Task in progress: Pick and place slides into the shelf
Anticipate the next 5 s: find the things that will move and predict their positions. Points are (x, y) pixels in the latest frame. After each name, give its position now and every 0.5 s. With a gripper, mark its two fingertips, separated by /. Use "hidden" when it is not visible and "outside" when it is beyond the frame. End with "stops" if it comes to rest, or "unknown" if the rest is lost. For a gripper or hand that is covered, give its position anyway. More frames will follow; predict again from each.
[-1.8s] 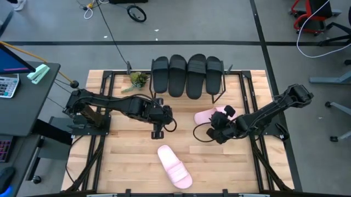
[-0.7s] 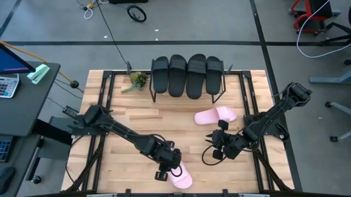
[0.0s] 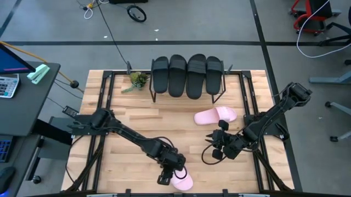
pink slide sandal: (176, 168) (177, 168) (176, 171) (176, 171) (176, 171) (176, 171) (178, 170) (189, 165) (197, 153) (190, 131) (187, 117)
robot's left gripper: (174, 169)/(172, 177) (172, 165)/(171, 170) (172, 169)/(171, 174) (172, 171)/(171, 174) (175, 174)/(174, 180) (175, 170)/(174, 178) (178, 179)/(177, 184) (189, 173)/(189, 173) (200, 164)/(200, 164) (196, 140)/(196, 140) (183, 118)/(183, 119)
robot's right gripper: (206, 140)/(206, 136) (206, 140)/(206, 136) (206, 140)/(207, 136) (206, 140)/(207, 136) (206, 140)/(207, 136) (206, 140)/(207, 136) (206, 139)/(207, 136) (206, 139)/(207, 135) (209, 136)/(211, 132) (216, 141)/(217, 138) (216, 141)/(217, 137)

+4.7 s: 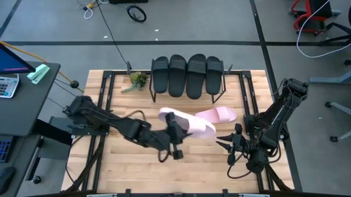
pink slide sandal: (187, 122) (186, 114) (186, 106) (185, 99) (173, 102) (169, 102) (169, 103) (169, 104) (168, 103) (167, 103) (173, 106)
robot's left gripper: (192, 132)/(193, 133) (185, 116)/(185, 117) (191, 116)/(191, 117) (185, 107)/(185, 107) (166, 111)/(166, 111) (166, 110)/(166, 110) (165, 111)/(165, 111) (165, 111)/(165, 111) (165, 110)/(165, 111) (165, 111)/(165, 112) (165, 115)/(164, 119)
robot's right gripper: (216, 141)/(217, 138) (217, 135)/(218, 131) (212, 111)/(215, 108) (214, 118)/(216, 115) (211, 114)/(213, 111) (192, 120)/(193, 117) (178, 120)/(179, 117) (175, 110)/(176, 104) (167, 114)/(168, 104) (161, 105)/(163, 98) (170, 104)/(172, 100)

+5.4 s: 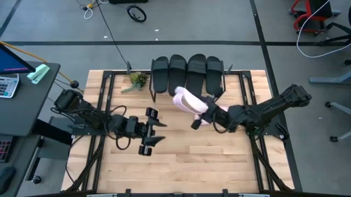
pink slide sandal: (189, 102) (202, 120) (212, 135) (212, 138) (207, 138) (199, 130) (187, 121) stops
robot's left gripper: (166, 126)/(164, 137) (179, 137)/(178, 145) (190, 131)/(190, 137) (194, 136)/(194, 141) (187, 142)/(187, 146) (185, 142)/(185, 149) (185, 133)/(185, 137) (183, 136)/(184, 140) (184, 133)/(185, 136) (185, 128)/(186, 130) (186, 120)/(187, 123)
robot's right gripper: (187, 98)/(189, 95) (209, 128)/(210, 124) (211, 135)/(212, 132) (214, 146)/(214, 143) (209, 147)/(210, 144) (199, 143)/(201, 141) (188, 136)/(189, 134) stops

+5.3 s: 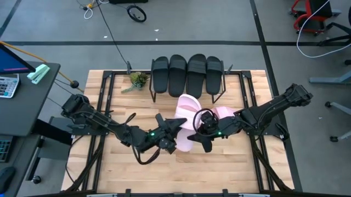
pink slide sandal: (187, 123) (185, 124) (176, 120) (177, 133) (180, 129) (182, 124) (182, 123) (181, 120) (180, 117) (174, 111) (182, 120)
robot's left gripper: (186, 119)/(187, 121) (185, 122)/(185, 123) (176, 113)/(177, 114) (178, 127)/(178, 128) (180, 120)/(180, 120) (182, 115)/(182, 115) (181, 113)/(182, 115) (181, 113)/(181, 114) (182, 114)/(183, 116) (176, 116)/(177, 118) (181, 123)/(181, 130)
robot's right gripper: (188, 139)/(188, 137) (187, 138)/(188, 133) (195, 152)/(196, 146) (203, 164)/(203, 157) (202, 162)/(202, 154) (203, 161)/(202, 153) (194, 151)/(193, 145) (186, 139)/(186, 134) (184, 133)/(184, 132) (184, 129)/(184, 129) (185, 137)/(185, 137)

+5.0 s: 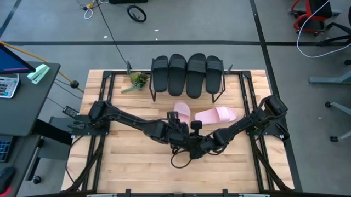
pink slide sandal: (182, 120) (183, 115) (185, 110) (185, 99) (185, 94) stops
robot's left gripper: (181, 123)/(181, 130) (173, 129)/(174, 134) (168, 128)/(168, 133) (164, 125)/(165, 130) (164, 125)/(165, 129) (164, 126)/(165, 130) (169, 124)/(170, 127) (189, 128)/(188, 131) (198, 122)/(197, 123) (194, 119)/(193, 120) (194, 118)/(194, 119)
robot's right gripper: (185, 137)/(185, 137) (184, 133)/(184, 133) (186, 121)/(186, 121) (186, 107)/(186, 107) (187, 110)/(187, 107) (191, 124)/(192, 120) (205, 148)/(206, 144) (209, 142)/(211, 139) (215, 140)/(217, 137) (235, 143)/(237, 141) (235, 144)/(238, 141)

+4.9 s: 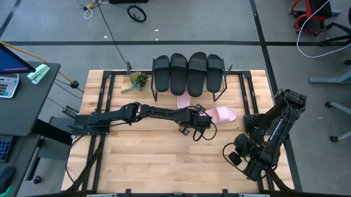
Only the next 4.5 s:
pink slide sandal: (216, 115) (216, 115) (216, 115) (215, 115) (204, 120) (185, 130) (169, 131) (168, 131) (163, 126) (157, 119)
robot's left gripper: (194, 118)/(194, 118) (199, 120)/(195, 124) (197, 116)/(193, 120) (199, 118)/(196, 121) (194, 133)/(194, 134) (169, 144)/(170, 145) (164, 151)/(165, 152) (164, 151)/(165, 152) (167, 146)/(168, 147) (156, 134)/(157, 135)
robot's right gripper: (235, 144)/(238, 141) (235, 144)/(238, 141) (235, 143)/(237, 141) (234, 143)/(236, 140) (234, 143)/(236, 140) (234, 143)/(236, 141) (232, 144)/(235, 142) (220, 147)/(221, 144) (211, 143)/(212, 140) (206, 137)/(207, 134)

